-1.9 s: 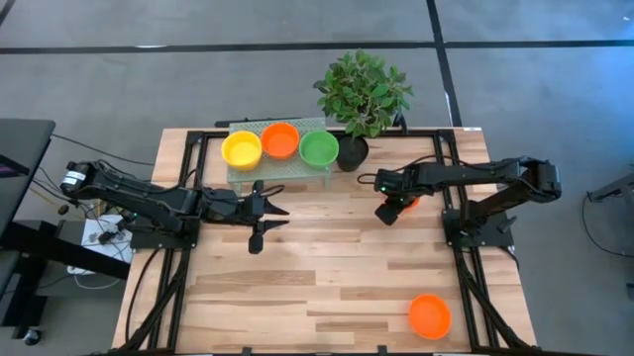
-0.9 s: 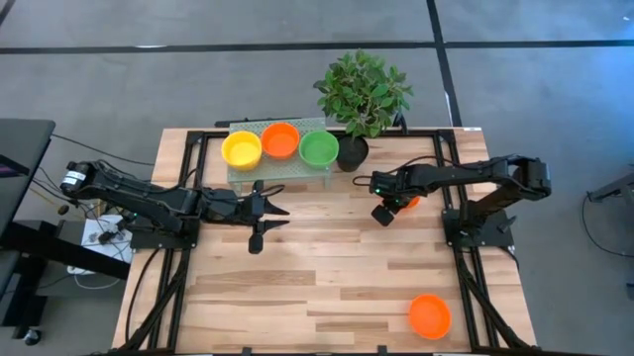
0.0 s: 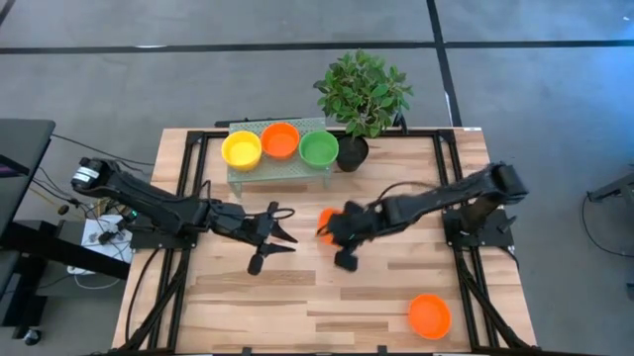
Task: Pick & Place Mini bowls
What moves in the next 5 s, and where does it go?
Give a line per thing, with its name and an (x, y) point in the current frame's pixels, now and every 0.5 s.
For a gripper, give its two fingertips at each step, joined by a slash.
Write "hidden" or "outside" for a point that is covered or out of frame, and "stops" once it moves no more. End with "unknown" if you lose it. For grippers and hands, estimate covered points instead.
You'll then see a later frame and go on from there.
orange mini bowl: (337, 226) (312, 257) (304, 260) (300, 257) (300, 223) (287, 162) (278, 133) (278, 133) stops
robot's left gripper: (297, 243)/(295, 250) (298, 262)/(295, 269) (294, 269)/(293, 271) (292, 271)/(292, 272) (295, 252)/(295, 252) (289, 172)/(289, 172) (285, 145)/(285, 145) (287, 147)/(287, 147) (286, 149)/(286, 151) (288, 146)/(290, 153) (302, 195)/(303, 203)
robot's right gripper: (333, 241)/(333, 241) (307, 276)/(307, 276) (305, 275)/(305, 274) (305, 266)/(304, 262) (342, 269)/(342, 265) (340, 272)/(340, 268) (337, 252)/(337, 248) stops

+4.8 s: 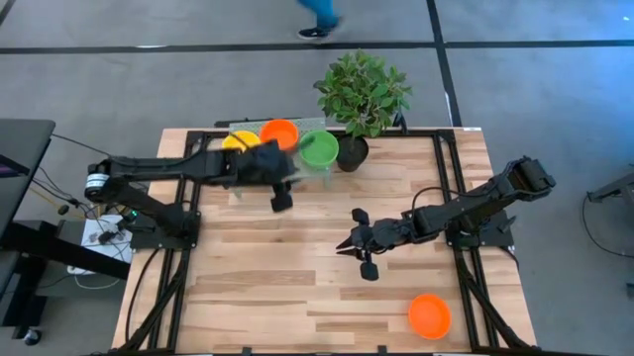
orange mini bowl: (429, 316) (429, 316) (429, 316) (429, 316) (429, 316) (429, 316) (422, 314) (390, 302) (348, 285) (327, 277) (321, 273)
robot's left gripper: (298, 169)/(300, 178) (299, 219)/(298, 227) (282, 227)/(282, 235) (271, 225)/(272, 232) (274, 223)/(274, 230) (276, 223)/(277, 230) (278, 222)/(279, 230) (286, 237)/(285, 244) (304, 277)/(301, 284) (315, 269)/(313, 275) (313, 275)/(310, 280)
robot's right gripper: (337, 253)/(336, 249) (334, 258)/(333, 254) (341, 291)/(342, 283) (378, 336)/(382, 331) (408, 323)/(414, 319) (407, 325)/(413, 321) (407, 321)/(410, 319) (381, 318)/(381, 317) (342, 297)/(342, 297) (327, 290)/(327, 290) (321, 285)/(321, 285)

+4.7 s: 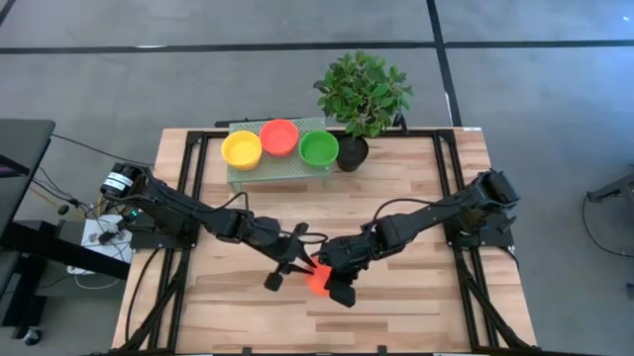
orange mini bowl: (324, 276) (319, 271) (315, 267) (302, 248) (279, 175) (275, 130) (278, 130) (278, 132) stops
robot's left gripper: (316, 269)/(313, 274) (312, 276)/(309, 281) (310, 277)/(310, 277) (298, 276)/(298, 277) (283, 195)/(283, 195) (287, 142)/(287, 143) (289, 141)/(289, 142) (285, 146)/(285, 147) (289, 145)/(291, 151) (265, 164)/(267, 172) (248, 191)/(250, 198)
robot's right gripper: (325, 288)/(325, 288) (317, 278)/(317, 278) (317, 280)/(317, 278) (341, 264)/(341, 260) (362, 239)/(363, 236) (363, 212)/(364, 209) stops

